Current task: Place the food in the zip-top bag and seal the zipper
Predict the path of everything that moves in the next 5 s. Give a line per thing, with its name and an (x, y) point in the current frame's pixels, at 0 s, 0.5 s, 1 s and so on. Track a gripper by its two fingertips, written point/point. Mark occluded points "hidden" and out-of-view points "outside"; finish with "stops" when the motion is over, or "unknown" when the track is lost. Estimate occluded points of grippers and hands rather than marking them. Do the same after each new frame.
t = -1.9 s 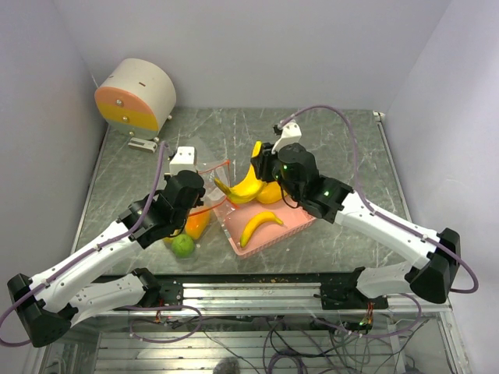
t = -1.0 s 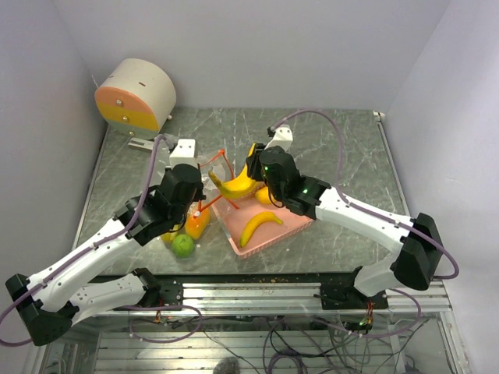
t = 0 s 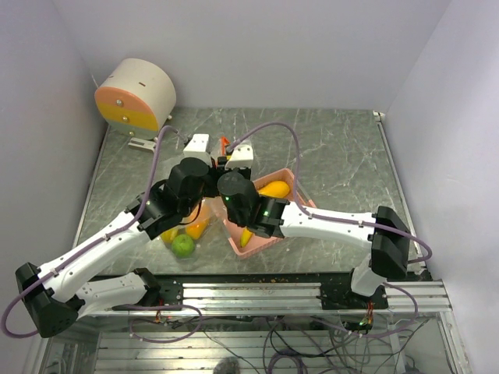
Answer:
yellow banana bunch: (221, 181) (207, 199) (201, 198) (193, 201) (190, 206) (189, 209) (189, 210) (188, 211) (186, 213) stops
yellow mango: (274, 191) (272, 192) (271, 193) (271, 193) (271, 194) (273, 196) (268, 197) (241, 190) (202, 177) (203, 198) (206, 201)
clear zip-top bag with orange zipper: (204, 179) (211, 190) (209, 188) (199, 191) (198, 194) (197, 196) (197, 197) (196, 197) (195, 198) (195, 200) (198, 202)
robot's left gripper: (220, 175)/(220, 175) (214, 170)/(214, 170) (205, 171)/(205, 171) (181, 173)/(181, 173) (185, 176)/(185, 176) (183, 179)/(183, 179) (183, 180)/(183, 180) (184, 182)/(184, 182) stops
robot's right gripper: (225, 160)/(235, 159) (225, 157)/(250, 152) (257, 158)/(284, 157) (259, 185)/(287, 190) (258, 184)/(281, 194) (264, 190)/(284, 199) (270, 192)/(288, 197) (231, 186)/(245, 178) (191, 195)/(203, 182) (193, 194)/(215, 176) (226, 180)/(254, 169)

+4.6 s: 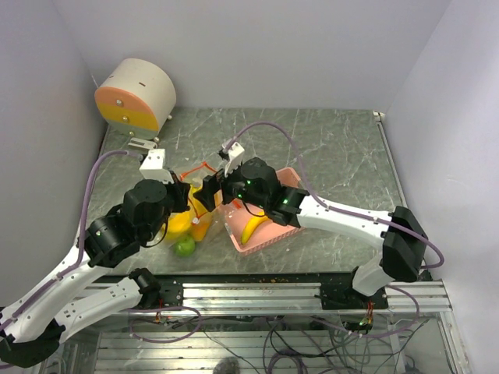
yellow mango: (202, 199) (207, 201) (212, 202) (213, 203) (212, 204) stops
single yellow banana: (257, 221) (257, 221) (257, 221) (258, 212) (260, 197) (261, 182) (252, 180) (238, 183) (221, 198) (205, 213) (203, 214)
clear zip-top bag with orange zipper: (195, 200) (199, 202) (203, 204) (204, 205) (203, 204) (203, 204) (203, 205) stops
robot's left gripper: (189, 185)/(189, 185) (181, 182)/(181, 182) (200, 194)/(200, 194) (199, 192)/(199, 192) (195, 194)/(195, 194) (195, 193)/(195, 193) (195, 191)/(195, 191) (200, 187)/(200, 187) (203, 187)/(203, 187) stops
robot's right gripper: (194, 194)/(216, 176) (237, 183)/(266, 176) (258, 215)/(284, 212) (256, 213)/(280, 212) (264, 211)/(266, 211) (281, 196)/(283, 196) (281, 190)/(283, 189) (266, 193)/(268, 192) (238, 191)/(240, 190) (216, 208)/(234, 193) (212, 212)/(224, 193)

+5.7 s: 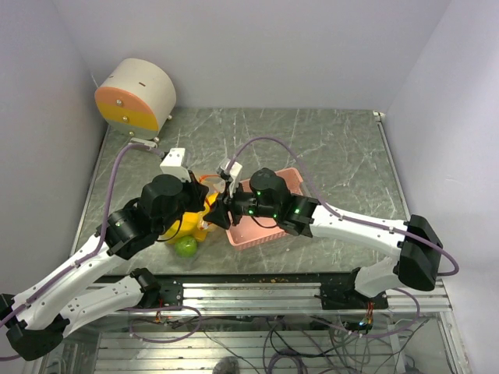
yellow banana bunch: (186, 220) (186, 219) (192, 211) (201, 213) (199, 210) (199, 209) (197, 211) (195, 213) (195, 225) (194, 233) (193, 234)
yellow mango: (212, 208) (211, 208) (216, 199) (220, 197) (219, 194) (218, 194) (214, 196) (210, 197) (209, 208) (207, 215) (207, 216)
single yellow banana: (202, 215) (201, 216) (204, 215) (215, 206) (213, 204) (213, 202) (209, 205) (205, 208) (204, 221) (203, 229) (203, 230)
clear zip-top bag with orange zipper: (200, 207) (200, 207) (205, 197) (214, 196) (213, 193) (213, 193) (212, 194) (210, 195) (208, 207) (206, 213) (205, 215)
robot's left gripper: (207, 188)/(207, 188) (206, 187)/(206, 187) (169, 180)/(194, 193) (196, 185)/(213, 200) (192, 175)/(210, 193) (194, 173)/(212, 191) (205, 180)/(207, 182) (199, 181)/(199, 181) (204, 200)/(204, 200) (197, 207)/(197, 207) (198, 206)/(198, 206)
robot's right gripper: (204, 217)/(210, 207) (203, 206)/(203, 205) (206, 183)/(207, 182) (202, 168)/(202, 167) (201, 167)/(201, 167) (199, 167)/(200, 166) (199, 167)/(200, 167) (214, 176)/(218, 171) (228, 196)/(229, 177) (215, 206)/(210, 189) (199, 210)/(194, 199)

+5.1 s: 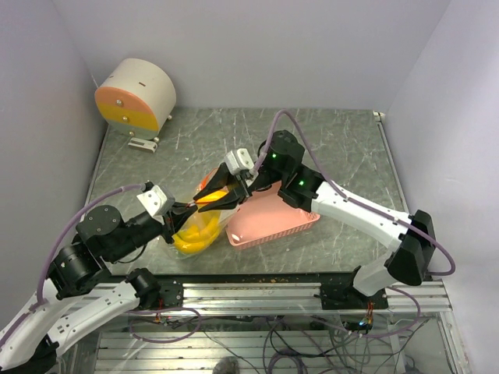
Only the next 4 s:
yellow banana bunch: (193, 235) (193, 235) (192, 235) (189, 234) (184, 233) (168, 232) (182, 192) (176, 174) (167, 173)
yellow mango: (207, 217) (207, 217) (205, 217) (203, 210) (199, 202) (185, 197) (183, 162) (179, 158) (165, 158)
single yellow banana: (203, 230) (202, 230) (201, 231) (196, 229) (188, 226) (174, 223) (186, 181) (182, 166) (174, 167)
clear zip-top bag with orange zipper: (205, 215) (205, 218) (204, 219) (199, 217) (192, 214) (180, 208) (184, 167) (171, 160) (162, 164)
robot's left gripper: (197, 206)/(197, 206) (198, 207)/(198, 207) (197, 208)/(197, 208) (184, 207)/(184, 207) (168, 201)/(168, 201) (150, 192)/(150, 192) (161, 147)/(161, 147) (150, 159)/(181, 154) (146, 172)/(177, 167)
robot's right gripper: (198, 210)/(194, 200) (190, 205)/(187, 198) (189, 204)/(188, 202) (200, 193)/(199, 191) (226, 175)/(226, 173) (238, 170)/(240, 155) (242, 153)/(260, 139) (254, 158)/(276, 152) (259, 160)/(282, 156)

